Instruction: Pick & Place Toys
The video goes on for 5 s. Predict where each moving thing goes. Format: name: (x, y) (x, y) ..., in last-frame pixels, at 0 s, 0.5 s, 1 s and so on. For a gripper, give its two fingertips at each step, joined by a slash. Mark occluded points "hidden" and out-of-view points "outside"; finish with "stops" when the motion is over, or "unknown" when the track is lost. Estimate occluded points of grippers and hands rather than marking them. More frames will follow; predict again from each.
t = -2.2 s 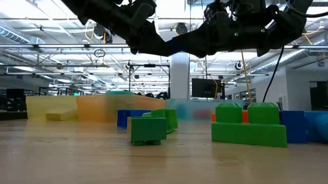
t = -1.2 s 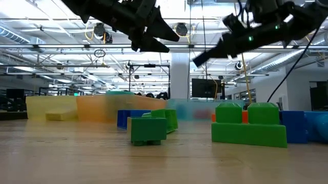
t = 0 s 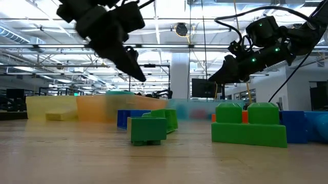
large blue block: (134, 120) (137, 120) (124, 121) (124, 121) (121, 121) (135, 98) (160, 60) (167, 53) (169, 52) (178, 53) (192, 58)
large light green block: (161, 121) (169, 121) (175, 122) stops
robot's left gripper: (146, 81)/(137, 72) (129, 121)/(116, 114) (144, 93)/(120, 89) (141, 124)/(115, 125) (135, 134)/(107, 134) (137, 128)/(120, 130) (171, 52)/(170, 66) (175, 47)/(176, 60) (177, 45)/(179, 58) (176, 46)/(179, 59) (174, 38)/(179, 48)
robot's right gripper: (211, 79)/(216, 81) (209, 73)/(214, 76) (209, 70)/(214, 73) (209, 72)/(214, 75) (209, 71)/(214, 74) (209, 71)/(214, 74) (203, 62)/(207, 68) (194, 33)/(193, 50) (172, 40)/(172, 58) (168, 45)/(168, 51) (190, 52)/(190, 55)

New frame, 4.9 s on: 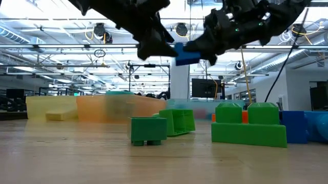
large blue block: (187, 54) (212, 75) (215, 84) (219, 94) (221, 101) stops
large light green block: (175, 122) (175, 122) (175, 122) (175, 122) (175, 122) (175, 122) (166, 122) (151, 121) (153, 121) (163, 103) (200, 28)
robot's left gripper: (174, 40)/(179, 53) (166, 42)/(165, 37) (162, 40)/(163, 31) (164, 36)/(164, 26) (172, 33)/(163, 13) (172, 99)/(185, 92) (169, 111)/(192, 106) (140, 99)/(169, 90) (135, 130)/(165, 130) (141, 124)/(155, 125) (198, 27)/(210, 8)
robot's right gripper: (184, 49)/(184, 53) (210, 72)/(213, 73) (213, 90)/(219, 90) (203, 73)/(207, 78) (214, 40)/(206, 50) (209, 43)/(205, 51) (214, 37)/(207, 45) (217, 34)/(209, 43) (217, 34)/(209, 42) (219, 41)/(211, 48) (231, 39)/(213, 33)

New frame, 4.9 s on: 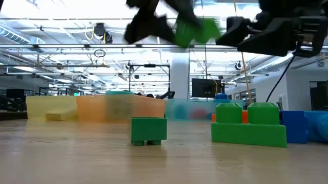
large blue block: (221, 101) (221, 101) (221, 101) (221, 101) (221, 101) (221, 101) (217, 103) (211, 111) stops
large light green block: (197, 32) (211, 12) (212, 13) (212, 21) (210, 45) (224, 78) (227, 95) (211, 92) (197, 103) (181, 113) (181, 113)
robot's left gripper: (187, 48)/(200, 33) (202, 28)/(213, 8) (202, 29)/(213, 9) (192, 25)/outside (171, 11)/outside (139, 44)/(143, 35) (138, 46)/(143, 38) (141, 31)/(146, 21) (143, 44)/(147, 29) (161, 50)/(158, 25) (159, 103)/(157, 96)
robot's right gripper: (234, 44)/(217, 42) (229, 10)/(211, 0) (222, 10)/(213, 4) (219, 14)/(213, 12) (216, 35)/(213, 36) (226, 70)/(228, 69) (229, 90)/(231, 89) (212, 86)/(215, 86) (203, 73)/(208, 77) (213, 45)/(211, 57) (216, 39)/(211, 52)

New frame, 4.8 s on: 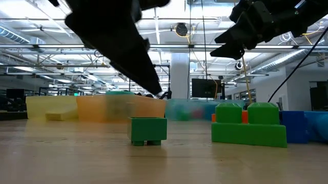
small dark green block: (147, 131) (146, 131) (145, 131) (153, 116) (207, 62) (224, 20) (222, 8) (218, 10) (214, 16) (209, 28) (204, 38)
robot's left gripper: (160, 91)/(156, 81) (156, 117)/(155, 108) (155, 131)/(152, 126) (161, 125)/(159, 124) (211, 56)/(216, 50) (228, 21)/(232, 12) (222, 6)/outside (215, 16)/(217, 7) (213, 20)/(213, 11) (200, 28)/(201, 7) (166, 41)/(167, 27)
robot's right gripper: (215, 40)/(211, 53) (215, 37)/(210, 49) (214, 36)/(210, 49) (214, 36)/(210, 49) (223, 34)/(213, 48) (231, 49)/(221, 41) (217, 27)/(216, 18) (213, 15)/(216, 5) (207, 21)/(208, 17) (205, 25)/(205, 24) (197, 57)/(198, 58)

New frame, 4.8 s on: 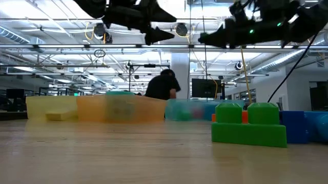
red block: (222, 118) (222, 118) (222, 118) (222, 118) (222, 118) (222, 118) (223, 117) (219, 100) (207, 57) (204, 48) (203, 48)
robot's left gripper: (175, 37)/(177, 21) (153, 43)/(153, 29) (155, 37)/(154, 22) (157, 33)/(155, 16) (159, 29)/(155, 11) (159, 29)/(155, 11) (159, 29)/(155, 10) (159, 30)/(156, 8) (163, 33)/(167, 12) (190, 47)/(200, 28) (204, 56)/(215, 40)
robot's right gripper: (201, 39)/(202, 40) (194, 88)/(196, 88) (194, 81)/(199, 84) (219, 96)/(214, 94) (236, 113)/(229, 110) (234, 110)/(226, 105) (233, 122)/(225, 118) (225, 104)/(222, 102) (208, 58)/(208, 54) (205, 50)/(205, 45) (204, 49)/(205, 45)

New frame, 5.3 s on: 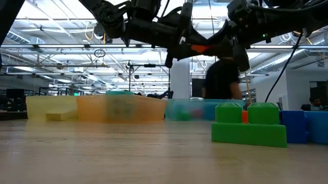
red block: (202, 48) (188, 50) (183, 80) (187, 93) (191, 105) (194, 115) stops
robot's left gripper: (206, 51)/(210, 44) (191, 51)/(193, 48) (185, 80)/(188, 79) (178, 83)/(191, 78) (181, 83)/(196, 78) (185, 83)/(200, 76) stops
robot's right gripper: (204, 50)/(205, 45) (207, 39)/(211, 35) (217, 31)/(220, 30) (215, 38)/(219, 37) (221, 50)/(221, 51) (280, 77)/(266, 85) outside/(310, 117) (317, 112)/(293, 118) (275, 108)/(265, 107) (274, 116)/(266, 116) (269, 120)/(264, 120)

